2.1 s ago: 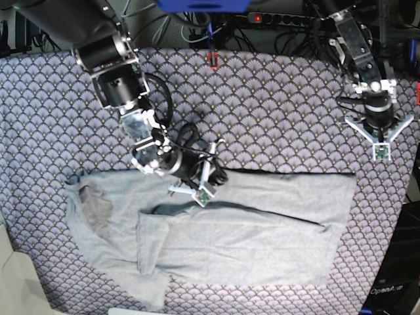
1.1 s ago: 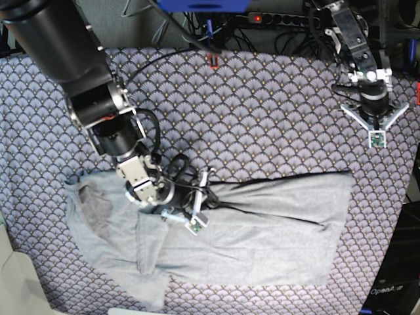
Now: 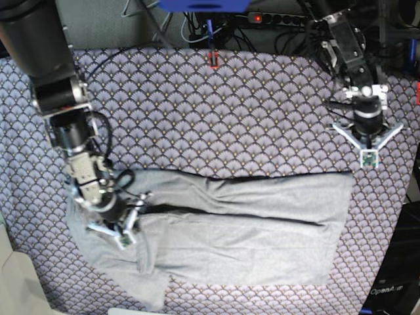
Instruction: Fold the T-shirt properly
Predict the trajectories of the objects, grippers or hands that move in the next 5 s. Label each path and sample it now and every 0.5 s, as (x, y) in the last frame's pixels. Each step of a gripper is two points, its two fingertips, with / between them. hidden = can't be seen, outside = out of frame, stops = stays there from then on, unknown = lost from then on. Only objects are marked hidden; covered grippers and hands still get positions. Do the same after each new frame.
grey T-shirt: (203, 230) (203, 230) (203, 230) (203, 230) (203, 230) (203, 230) (203, 230) (203, 229) (203, 227) (205, 217) (209, 196)
robot's left gripper: (373, 150)/(373, 150) (354, 176)/(350, 176) (365, 179)/(342, 177) (373, 174)/(350, 172) (368, 165)/(347, 164) (365, 178)/(338, 180) (355, 179)/(330, 183) (346, 182)/(333, 184) (341, 184)/(340, 184) (356, 176)/(355, 176) (374, 164)/(373, 164)
robot's right gripper: (153, 229)/(150, 230) (81, 221)/(71, 224) (82, 179)/(62, 188) (86, 186)/(66, 192) (87, 185)/(71, 189) (87, 176)/(72, 180) (87, 175)/(71, 179) (87, 175)/(72, 178) (81, 176)/(76, 177) (73, 168)/(71, 168) (72, 139)/(70, 140)

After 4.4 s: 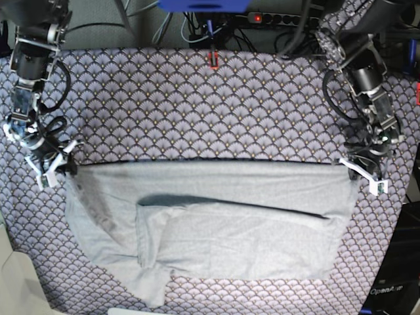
grey T-shirt: (204, 221) (208, 200) (225, 175) stops
robot's left gripper: (356, 177)/(355, 177) (372, 171)/(371, 171) (384, 136)/(382, 136) (377, 126)/(376, 126) (370, 123)/(369, 123) (365, 123)/(364, 123) (362, 124)/(361, 124) (362, 125)/(361, 124) (362, 124)/(361, 124) (363, 124)/(362, 124) (360, 124)/(358, 124)
robot's right gripper: (75, 171)/(73, 172) (73, 146)/(70, 147) (55, 120)/(53, 120) (49, 110)/(48, 110) (60, 105)/(54, 106) (59, 118)/(41, 119) (86, 122)/(63, 125) (95, 129)/(73, 132) (84, 129)/(78, 130) (79, 116)/(78, 116) (81, 114)/(70, 116)

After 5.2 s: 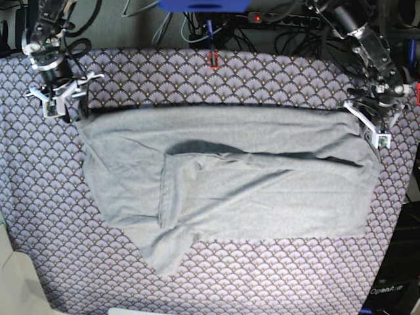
grey T-shirt: (225, 175) (225, 175) (225, 175) (224, 173) (221, 168) (212, 155) (211, 146) stops
robot's left gripper: (359, 124)/(358, 124) (359, 124)/(358, 124) (359, 124)/(358, 124) (358, 125)/(357, 125) (355, 115)/(353, 114) (367, 103)/(365, 103) (375, 95)/(374, 94) (380, 94)/(370, 93) (384, 87)/(373, 88) (399, 79)/(388, 81) (390, 77)/(390, 77)
robot's right gripper: (86, 117)/(71, 121) (93, 121)/(68, 126) (98, 118)/(74, 122) (92, 119)/(90, 119) (87, 107)/(85, 108) (66, 94)/(64, 94) (67, 79)/(65, 79) (60, 78)/(53, 77) (47, 77)/(36, 75) (29, 86)/(23, 84) (95, 103)/(93, 104)

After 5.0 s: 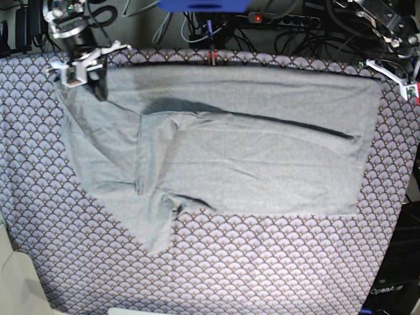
grey T-shirt: (211, 143) (211, 143) (211, 144) (212, 148) (212, 149) (212, 149) (209, 147) (201, 140) stops
robot's left gripper: (390, 77)/(390, 77) (392, 74)/(392, 74) (391, 74)/(391, 74) (398, 65)/(398, 65) (399, 71)/(399, 71) (383, 101)/(383, 101) (378, 110)/(378, 110) (396, 117)/(396, 117) (399, 120)/(399, 120) (395, 130)/(395, 130) (396, 130)/(396, 130)
robot's right gripper: (95, 103)/(93, 104) (155, 79)/(154, 79) (171, 95)/(170, 96) (177, 152)/(177, 153) (153, 152)/(152, 152) (103, 120)/(102, 121) (80, 105)/(79, 106) (59, 102)/(58, 102) (61, 121)/(60, 122) (115, 114)/(114, 115) (148, 108)/(147, 109)

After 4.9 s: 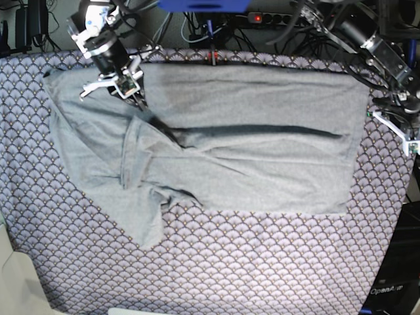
robot's left gripper: (396, 130)/(396, 130) (398, 125)/(398, 125) (410, 121)/(410, 121) (410, 138)/(410, 138) (409, 182)/(387, 185) (390, 196)/(369, 196) (405, 197)/(384, 197) (398, 201)/(377, 200) (341, 205)/(321, 204) (357, 211)/(336, 213) (344, 208)/(324, 211)
robot's right gripper: (144, 105)/(143, 106) (152, 117)/(151, 117) (151, 171)/(150, 172) (121, 191)/(120, 192) (91, 192)/(76, 199) (88, 182)/(75, 187) (94, 180)/(80, 185) (91, 180)/(90, 181) (89, 175)/(87, 176) stops

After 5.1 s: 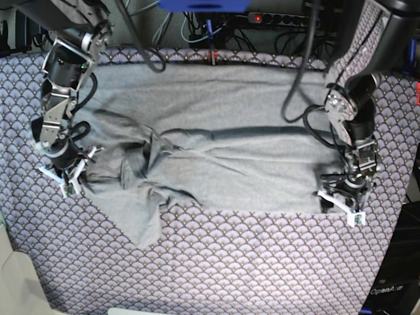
grey T-shirt: (201, 140) (200, 140) (201, 135) (205, 123) (206, 114) (204, 107) (202, 100) stops
robot's left gripper: (342, 208)/(323, 211) (334, 210)/(334, 210) (351, 210)/(350, 210) (363, 183)/(362, 183) (373, 153)/(373, 153) (385, 125)/(385, 125) (366, 102)/(365, 102) (365, 100)/(364, 100) (367, 94)/(366, 94) (376, 88)/(363, 87) (383, 86)/(361, 85)
robot's right gripper: (87, 174)/(86, 174) (81, 173)/(80, 174) (72, 170)/(70, 171) (68, 157)/(67, 158) (75, 115)/(74, 116) (65, 97)/(63, 98) (52, 83)/(50, 83) (50, 73)/(49, 74) (54, 69)/(52, 70) (59, 64)/(54, 65) (28, 64)/(23, 65)

